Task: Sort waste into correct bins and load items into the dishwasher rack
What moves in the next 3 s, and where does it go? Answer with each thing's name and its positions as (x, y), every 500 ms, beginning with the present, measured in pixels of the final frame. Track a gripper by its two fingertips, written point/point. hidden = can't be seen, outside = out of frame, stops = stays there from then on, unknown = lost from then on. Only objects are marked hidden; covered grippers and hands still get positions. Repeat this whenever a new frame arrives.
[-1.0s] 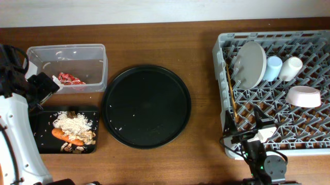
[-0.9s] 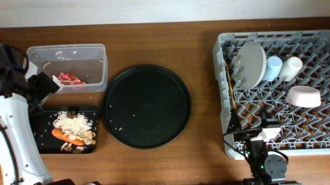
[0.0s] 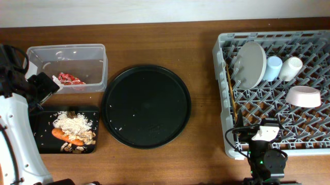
robot's left gripper: (27, 112)/(51, 90) (57, 78)/(84, 67) (88, 112)/(114, 113) (90, 116)/(117, 119) stops

